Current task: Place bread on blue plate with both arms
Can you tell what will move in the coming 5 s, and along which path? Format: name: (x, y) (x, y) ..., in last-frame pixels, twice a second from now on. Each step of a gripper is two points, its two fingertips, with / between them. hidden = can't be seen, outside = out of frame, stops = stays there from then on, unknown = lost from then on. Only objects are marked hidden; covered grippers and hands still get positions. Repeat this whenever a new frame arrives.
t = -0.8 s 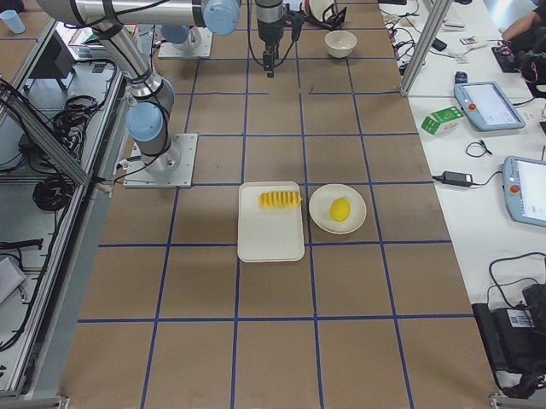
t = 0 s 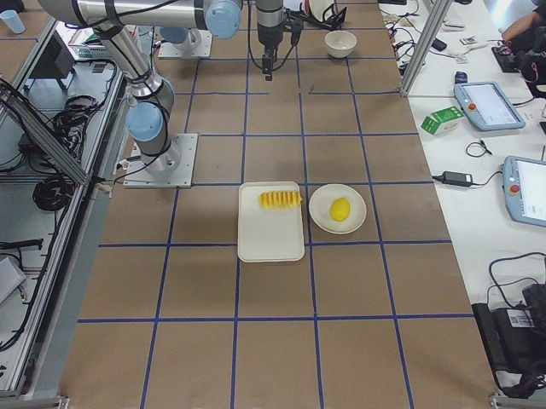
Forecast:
yellow ridged bread: (280, 199) (280, 199) (280, 199) (280, 199) (280, 199) (280, 199) (280, 199) (280, 199) (280, 199) (278, 195) (280, 178)
blue plate: (291, 1) (291, 1) (291, 1) (291, 1) (291, 1) (291, 1) (291, 1) (291, 1) hidden (276, 6) (278, 19)
right gripper: (269, 81)/(268, 75) (268, 83)/(267, 78) (268, 94)/(268, 88) (273, 123)/(272, 117) (277, 151)/(277, 145) (281, 175)/(281, 168) (285, 197)/(285, 189) (287, 213)/(287, 204) (286, 211)/(287, 204) (286, 203)/(287, 196) (289, 182)/(290, 176)

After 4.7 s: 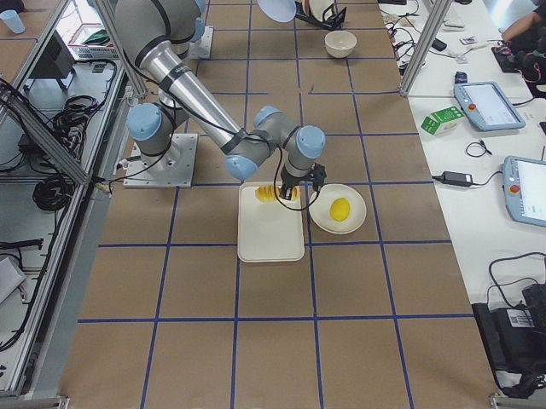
yellow ridged bread: (277, 193) (283, 163) (289, 133) (296, 103) (295, 93) (294, 84) (291, 83) (287, 85) (284, 89) stops
blue plate: (276, 6) (279, 32) (281, 58) (284, 84) (285, 87) stops
right gripper: (286, 199)/(287, 193) (293, 167)/(293, 161) (300, 135)/(299, 130) (307, 104)/(305, 98) (305, 94)/(303, 88) (302, 85)/(300, 80) (298, 85)/(296, 80) (293, 88)/(292, 83) (289, 91)/(288, 86) (290, 89)/(289, 84) (300, 76)/(299, 71)

